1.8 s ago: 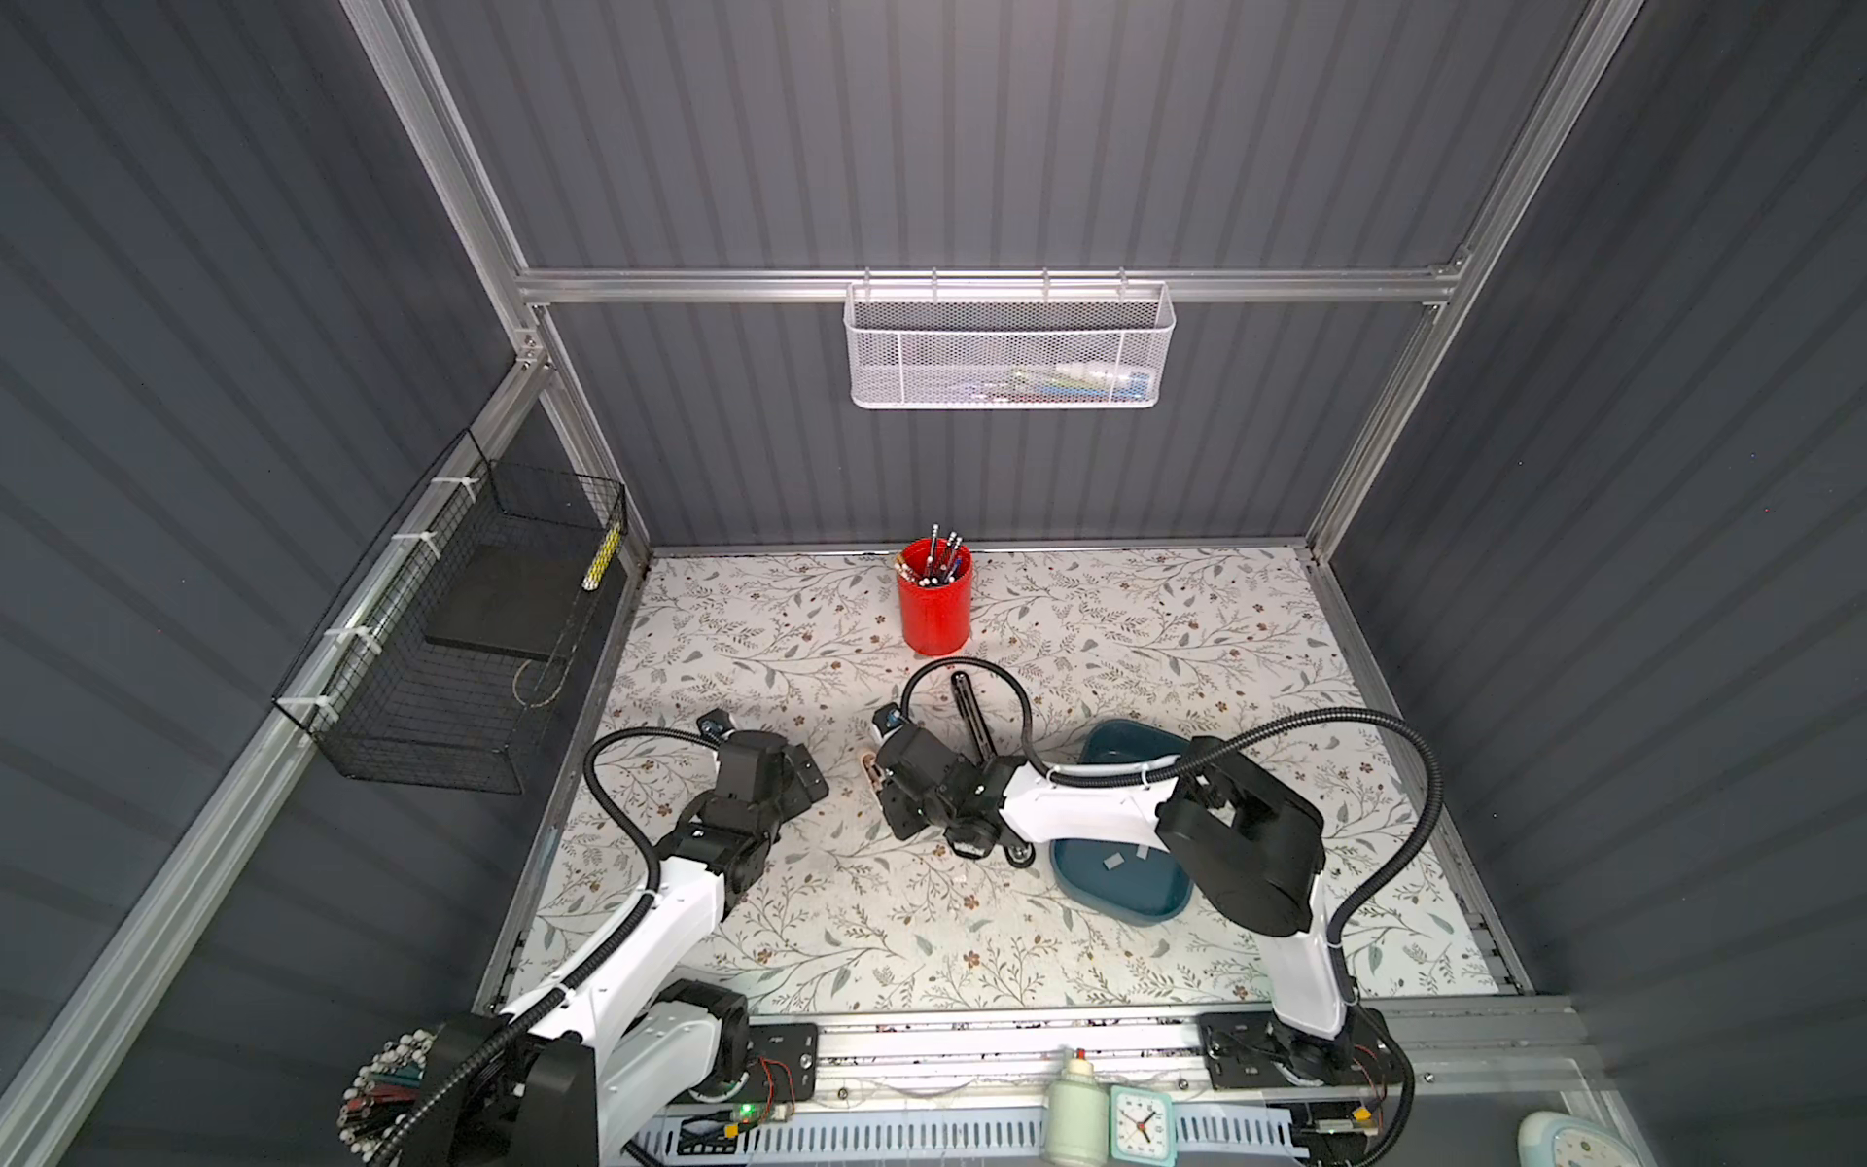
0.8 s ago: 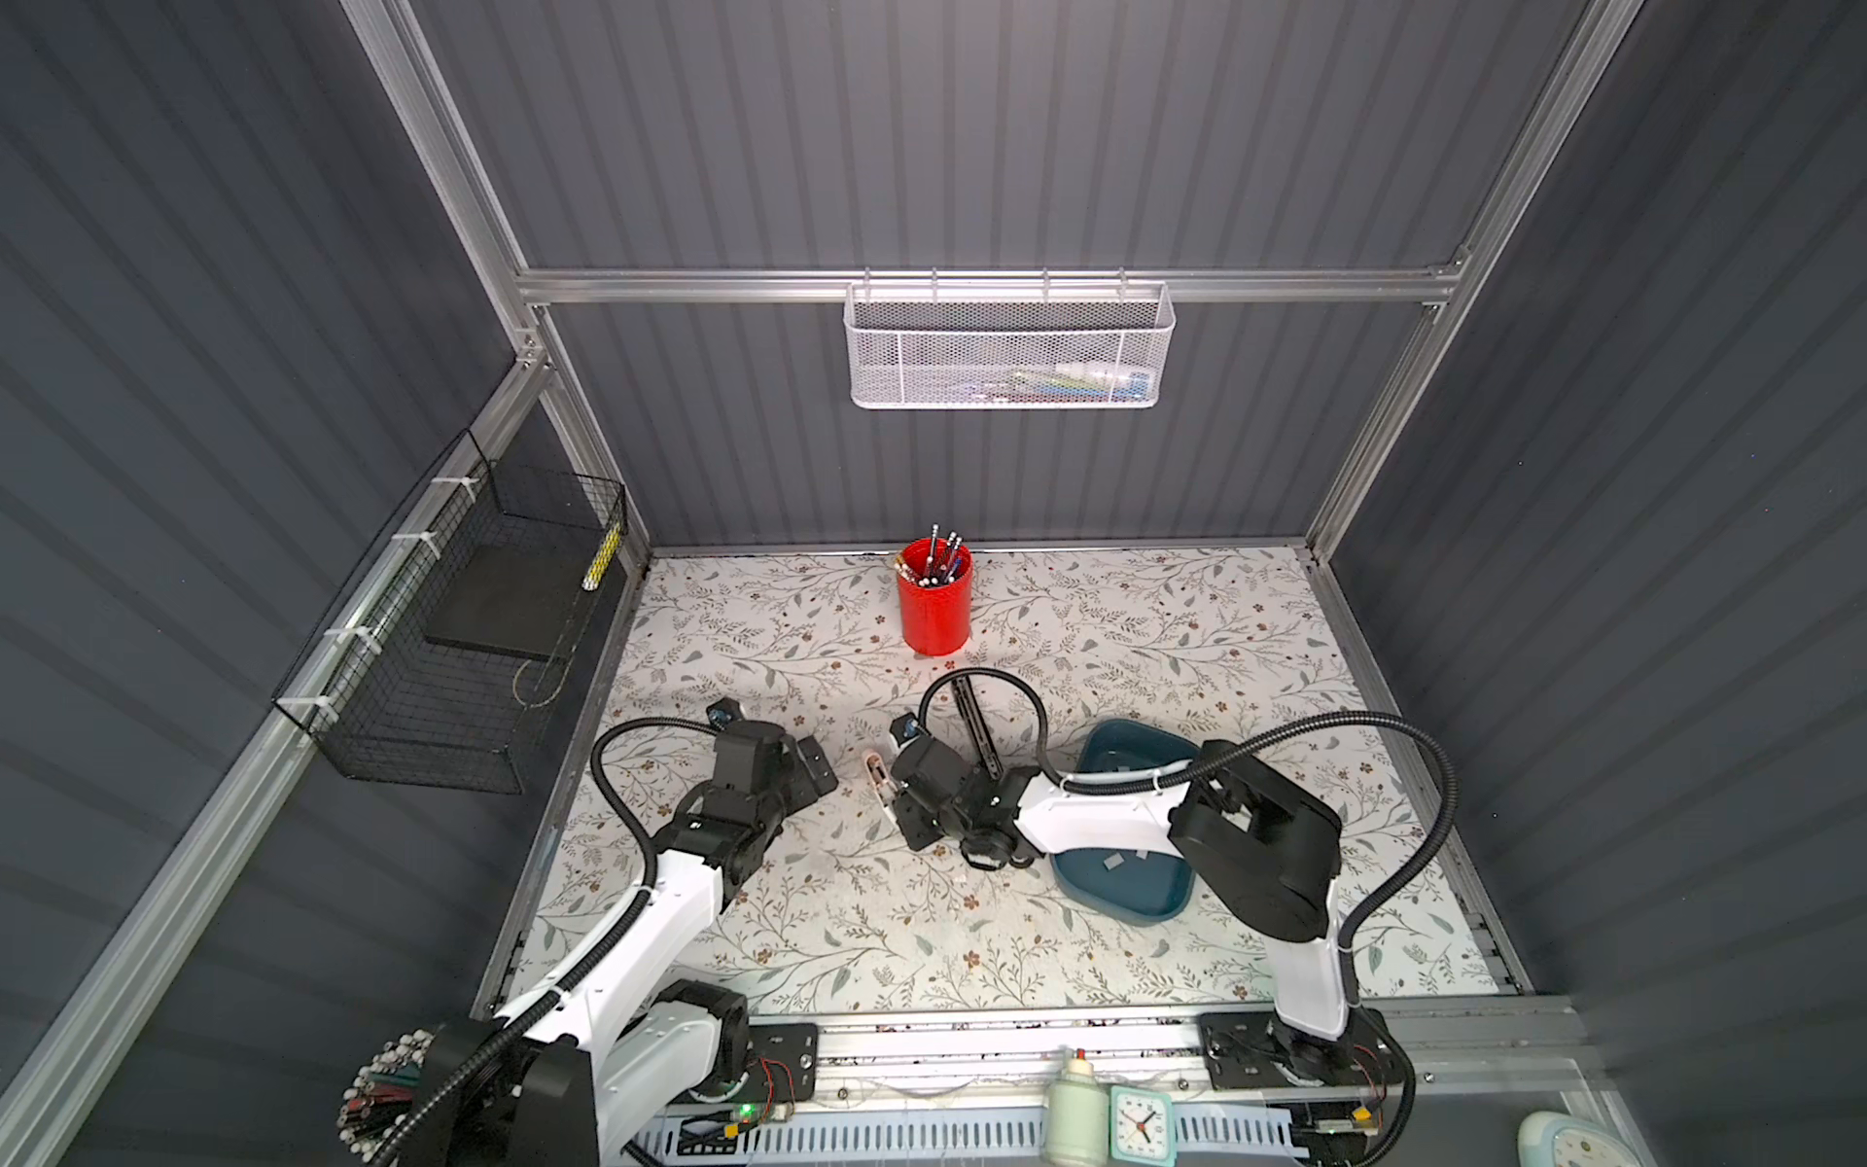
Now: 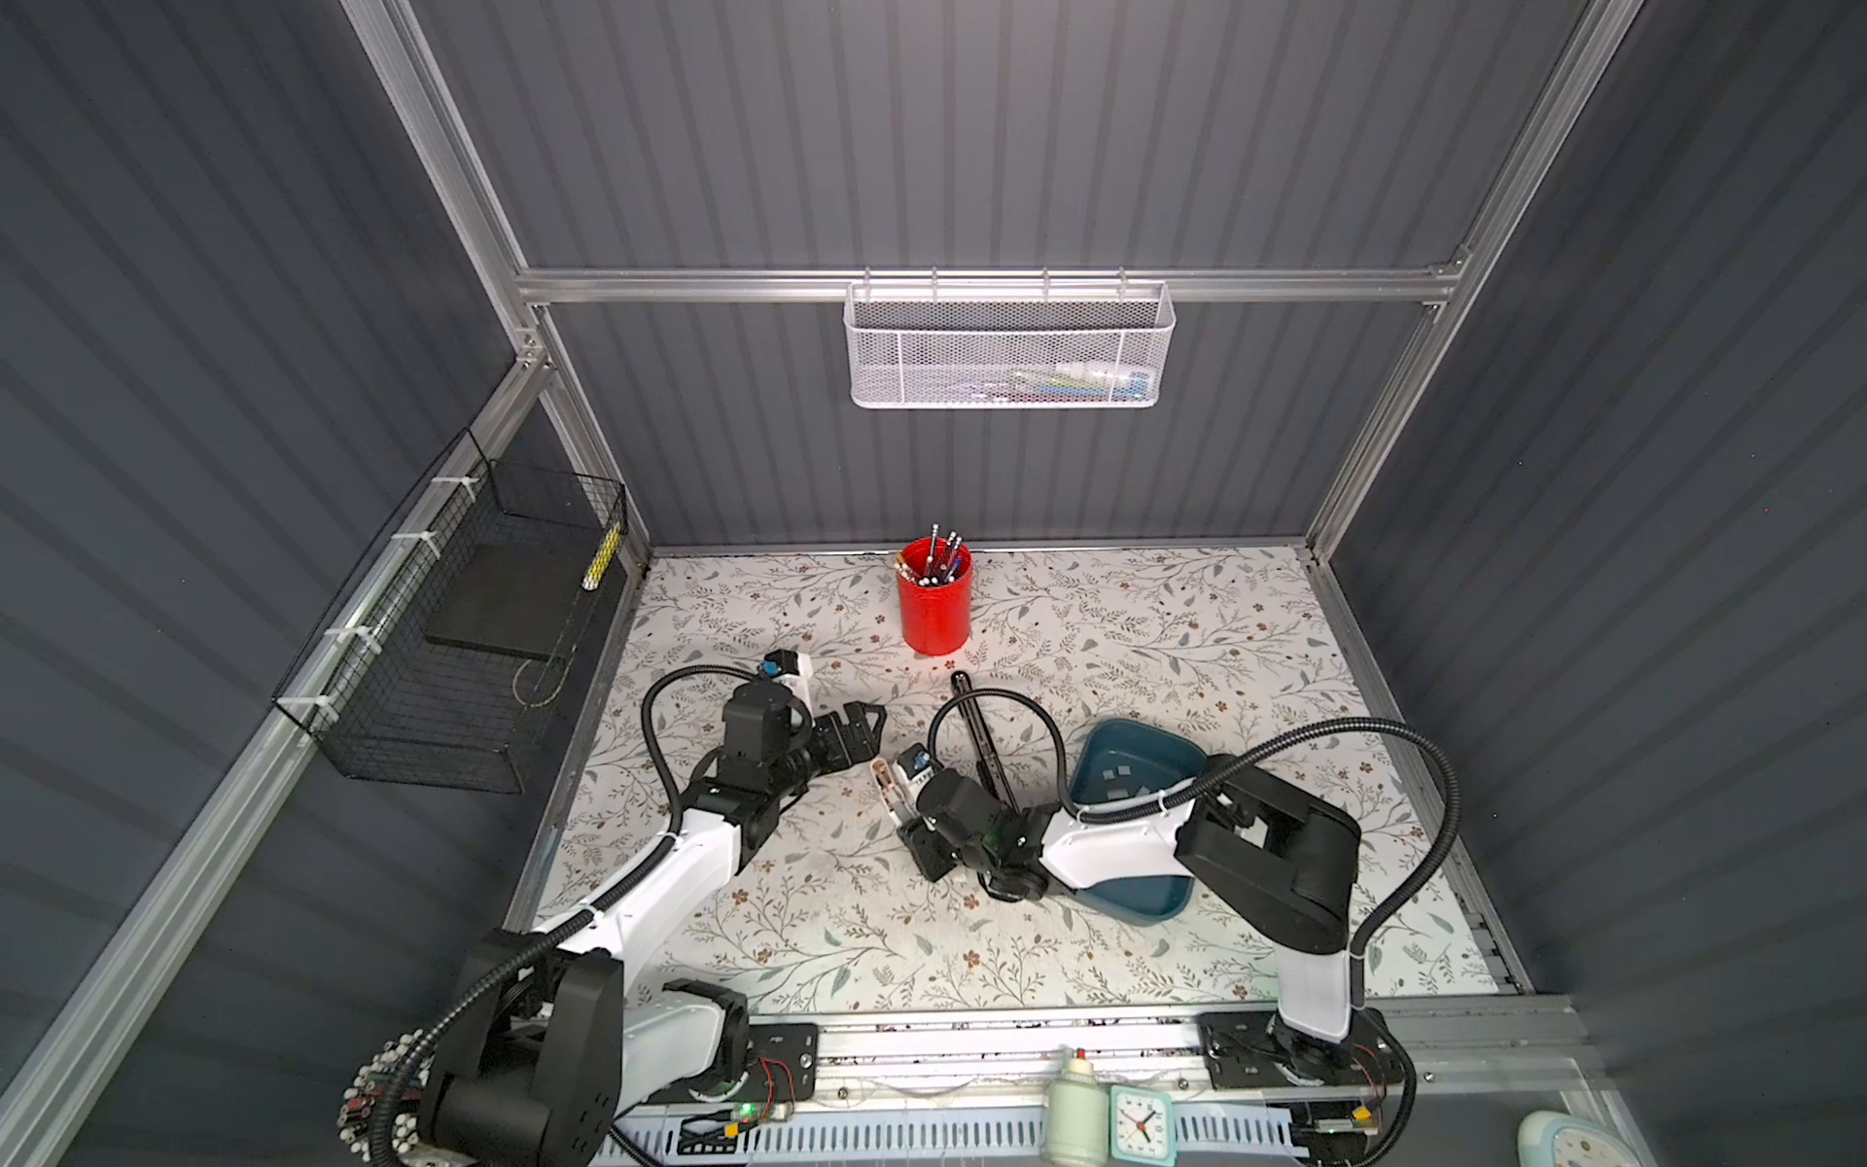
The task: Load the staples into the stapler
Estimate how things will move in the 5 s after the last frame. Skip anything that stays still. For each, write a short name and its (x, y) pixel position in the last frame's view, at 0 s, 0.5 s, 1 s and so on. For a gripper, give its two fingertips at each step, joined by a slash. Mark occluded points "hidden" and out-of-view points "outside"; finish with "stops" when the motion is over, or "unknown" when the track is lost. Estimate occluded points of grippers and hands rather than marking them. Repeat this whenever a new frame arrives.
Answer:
robot's left gripper: (828, 727)/(883, 712) (846, 757)/(887, 744) (870, 779)/(897, 772) (893, 790)/(920, 792) (891, 784)/(914, 785) (854, 778)/(881, 774) (859, 786)/(886, 782) (867, 788)/(893, 784) (873, 781)/(898, 778) (862, 760)/(895, 756) (883, 729)/(923, 726)
robot's right gripper: (898, 834)/(925, 815) (904, 826)/(920, 814) (905, 826)/(918, 816) (907, 826)/(917, 818) (926, 821)/(938, 812) (888, 776)/(903, 766) (893, 799)/(907, 790) (898, 806)/(910, 800) (898, 811)/(915, 803) (903, 797)/(935, 779) (931, 817)/(959, 800)

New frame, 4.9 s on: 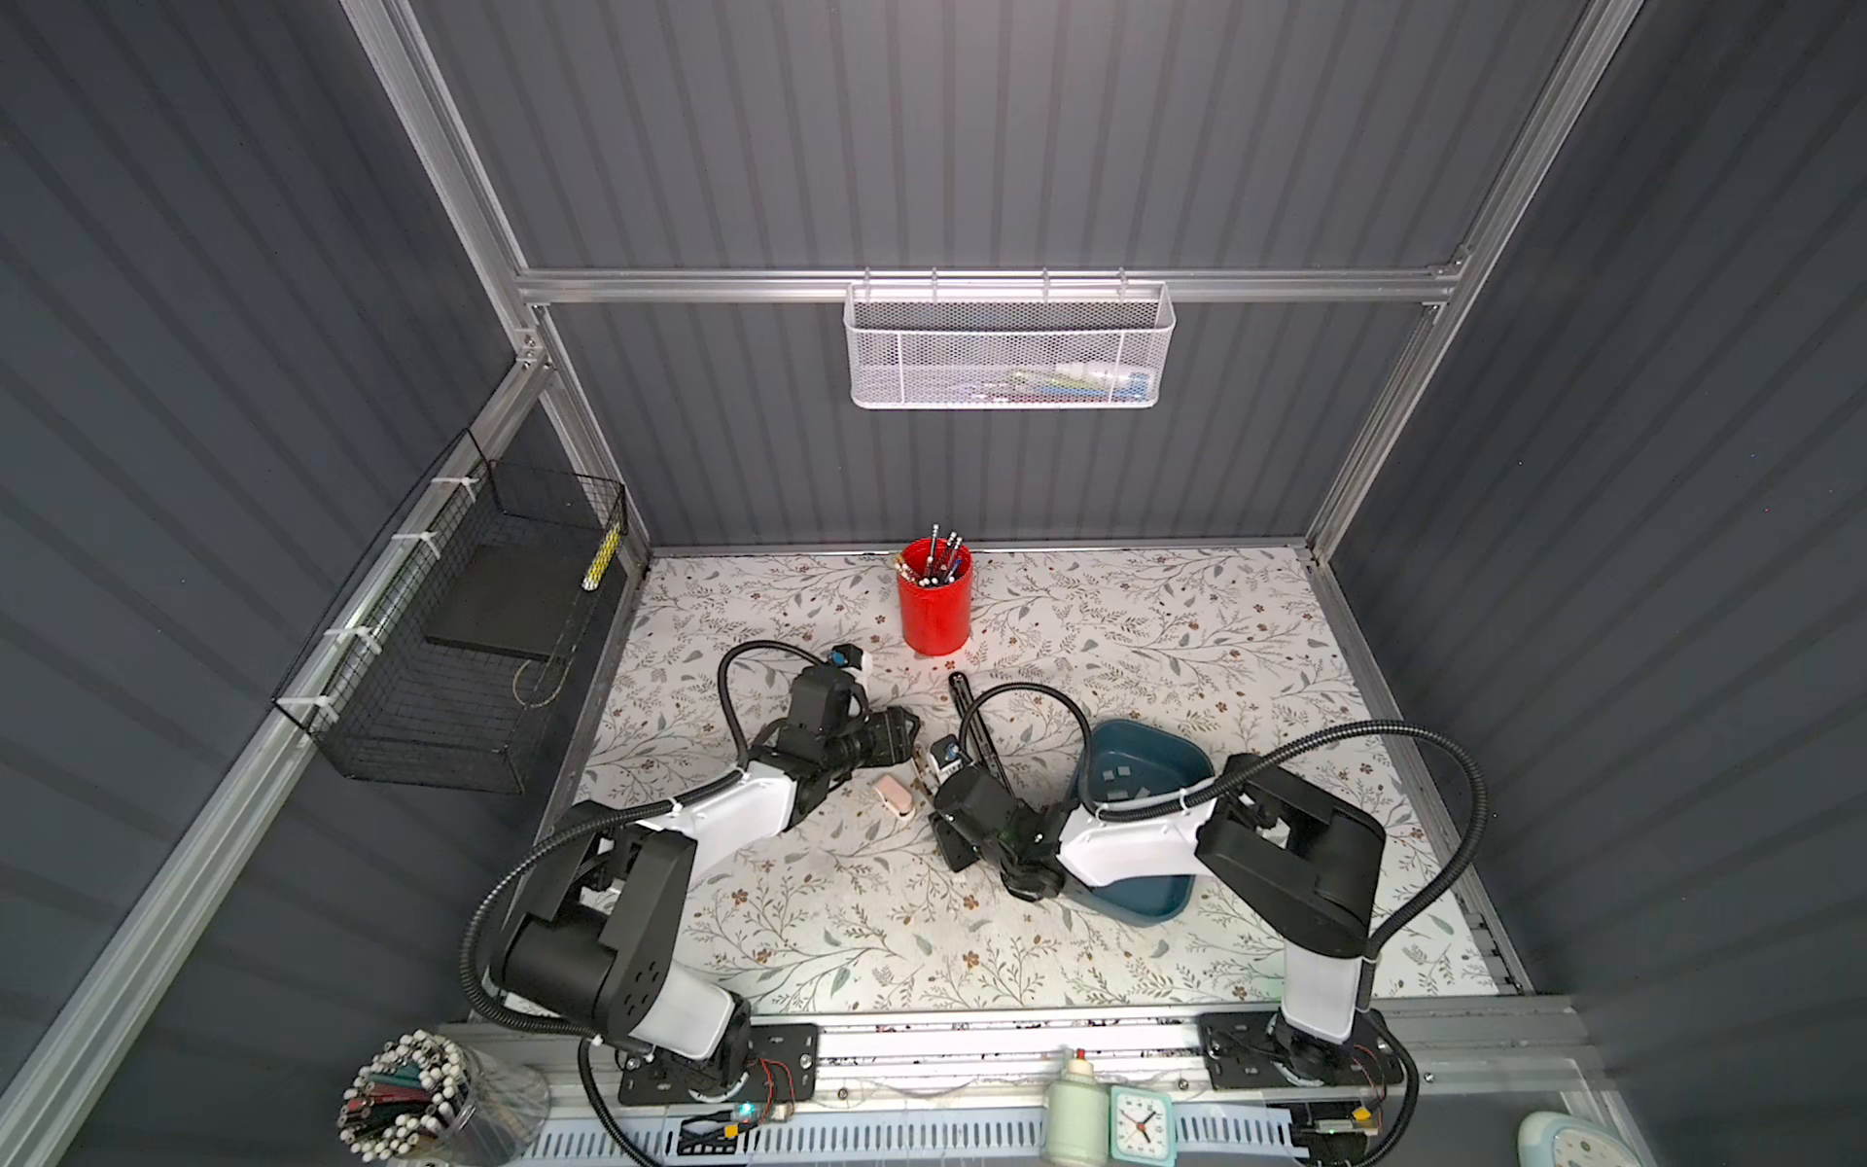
black stapler: (992, 767) (992, 767) (992, 767) (992, 767) (992, 767) (992, 767) (1012, 766) (1054, 768) (1085, 776) stops
robot's left gripper: (880, 726)/(920, 723) (905, 734)/(937, 734) (926, 753)/(955, 758) (921, 749)/(962, 756) (924, 736)/(964, 744) (934, 735)/(962, 741) (939, 763)/(960, 770) (867, 704)/(899, 703) (856, 715)/(891, 711) (867, 719)/(900, 716) (906, 741)/(928, 739)

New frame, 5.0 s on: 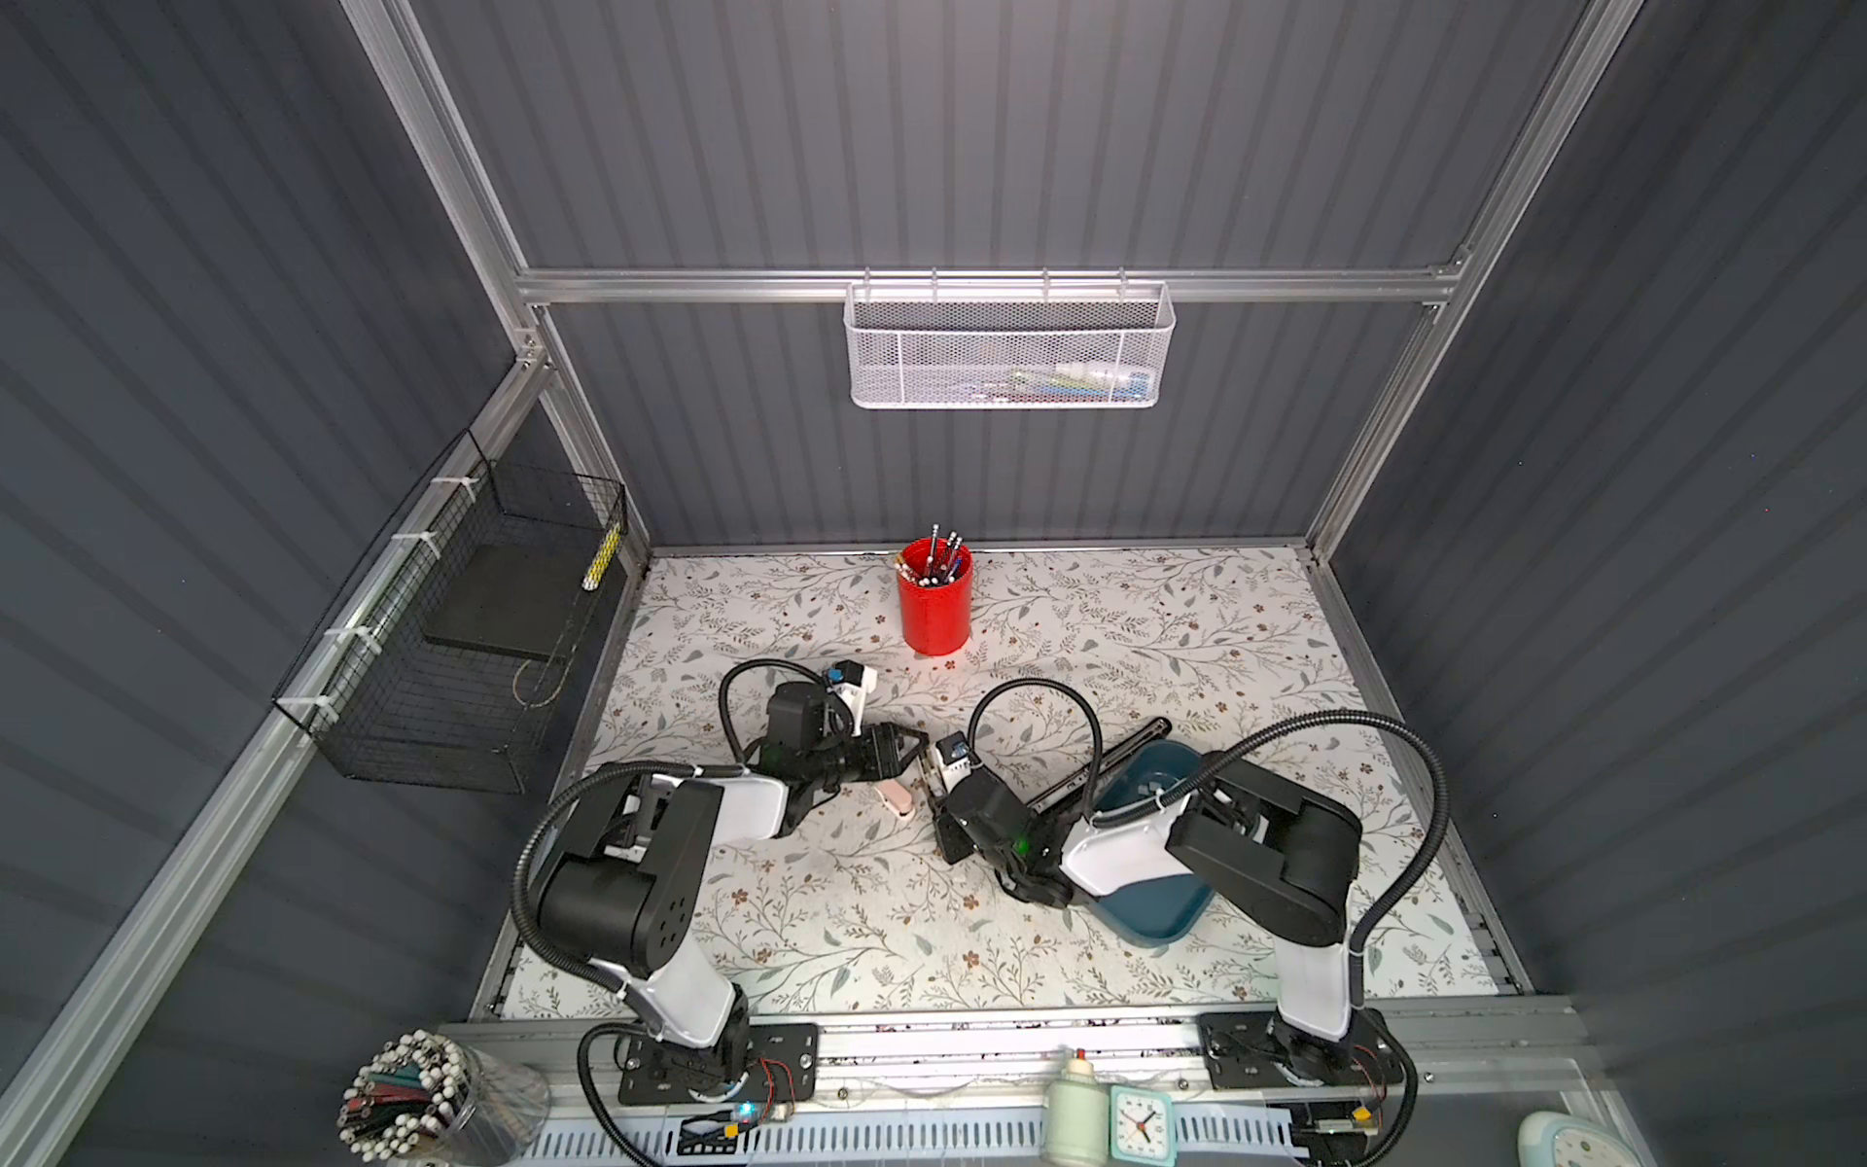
black stapler: (1085, 776) (1085, 776) (1085, 776) hidden hidden hidden hidden hidden (1129, 837) stops
teal tray of staples: (1152, 843) (1152, 843) (1156, 848) (1172, 872) (1189, 897) (1202, 916) stops
robot's left gripper: (906, 741)/(928, 739) (944, 769)/(959, 772) (942, 778)/(957, 782) (939, 776)/(952, 779) (940, 775)/(944, 776) (937, 775)/(943, 776) (935, 769)/(941, 770) (933, 761)/(947, 763) (941, 710)/(982, 739) (1017, 801)/(1052, 858) (1028, 809)/(1059, 855)
robot's right gripper: (928, 805)/(944, 796) (926, 803)/(942, 795) (924, 815)/(954, 798) (940, 805)/(958, 795) (934, 787)/(946, 781) (934, 792)/(943, 788) (932, 791)/(940, 788) (935, 783)/(961, 776) (1041, 688)/(1084, 692) (1126, 691)/(1176, 705) (1128, 702)/(1179, 718)

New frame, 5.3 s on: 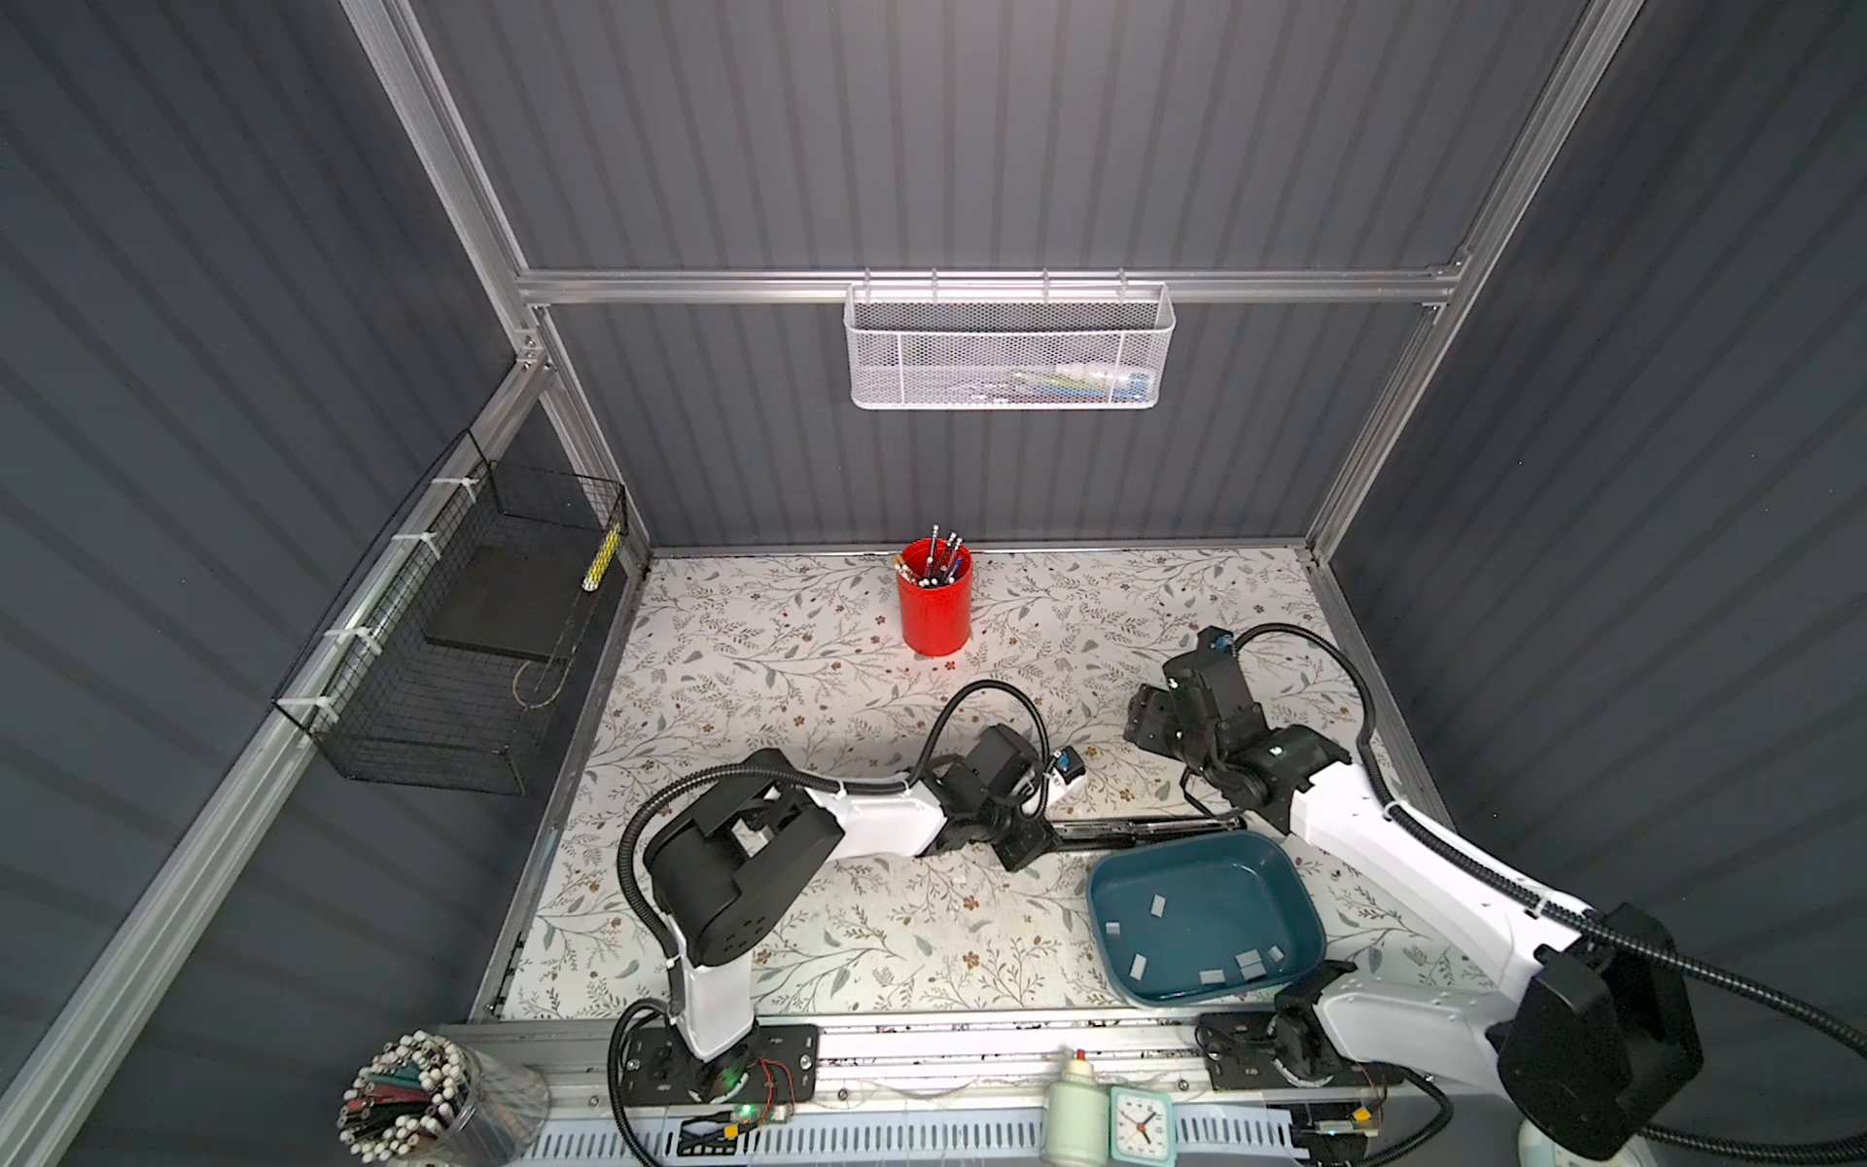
black stapler: (1132, 831) (1059, 738) (1041, 736) (1036, 735) (1036, 735) (1027, 744) (1018, 753) (1016, 754) (1021, 763) (1036, 765) (1038, 705)
robot's left gripper: (1041, 818)/(1058, 843) (1015, 787)/(1024, 793) (1033, 777)/(1062, 780) (915, 674)/(977, 663) (933, 676)/(988, 670) (952, 679)/(1002, 671) (966, 704)/(1010, 689) (987, 686)/(1028, 666) (997, 677)/(1030, 667) (1036, 693)/(1068, 702) (1033, 722)/(1065, 741)
robot's right gripper: (1132, 703)/(1182, 719) (1150, 696)/(1201, 720) (1135, 702)/(1187, 727) (1082, 718)/(1138, 728) (1032, 787)/(1075, 777) (1024, 802)/(1052, 793) (1039, 808)/(1048, 805) (1034, 810)/(1043, 807) (1041, 817)/(1051, 813) (1053, 819)/(1062, 816) (1050, 807)/(1078, 800)

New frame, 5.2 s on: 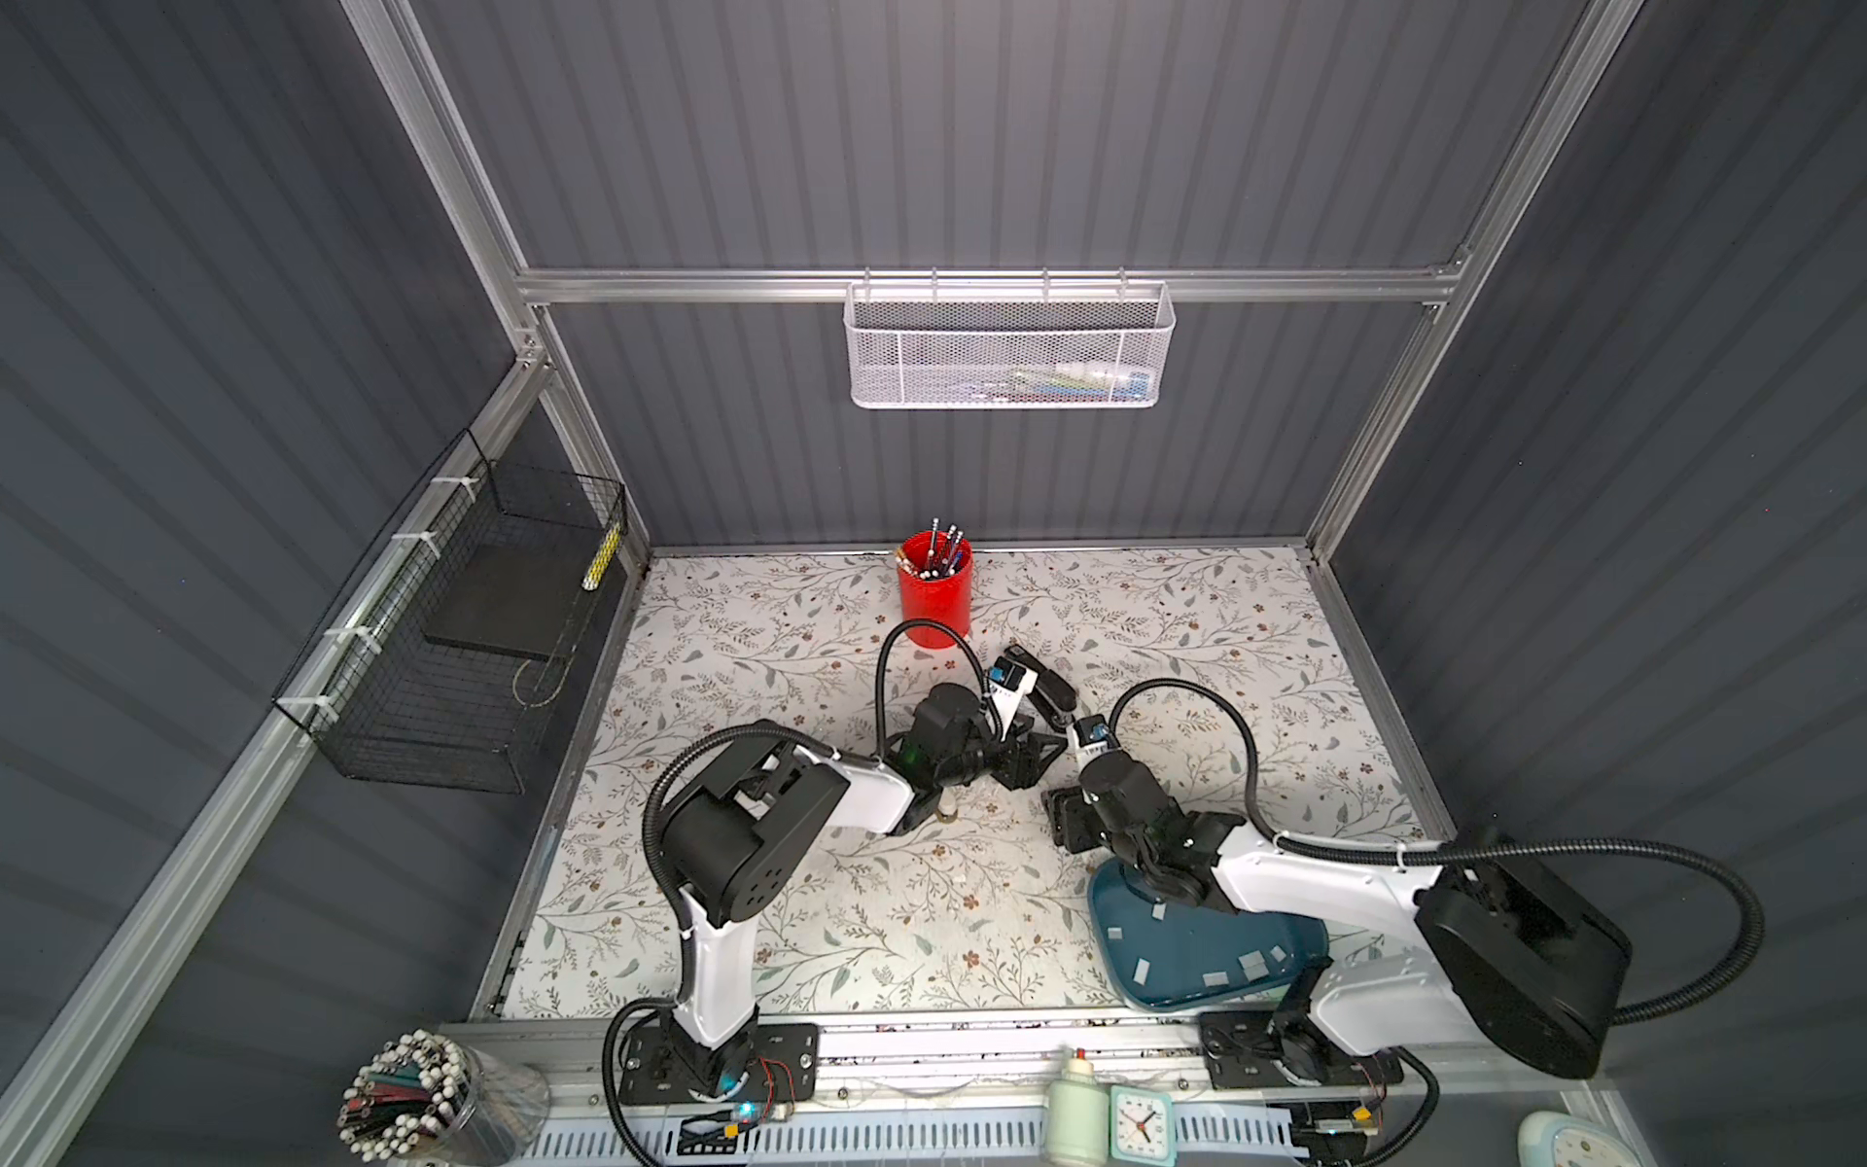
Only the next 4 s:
robot's left gripper: (1035, 721)/(1066, 742) (1025, 709)/(1060, 730) (1036, 633)/(1067, 644) (1041, 652)/(1069, 660) (1048, 652)/(1079, 661) (1051, 562)/(1110, 586) (803, 586)/(877, 589) (723, 716)/(793, 712) (725, 712)/(793, 707)
robot's right gripper: (1043, 797)/(1088, 785) (1072, 737)/(1114, 733) (1067, 667)/(1087, 669) (1062, 681)/(1074, 683) (1066, 688)/(1095, 693) (1180, 594)/(1247, 625) (1231, 711)/(1306, 730) (1226, 694)/(1297, 708) (1226, 687)/(1297, 700)

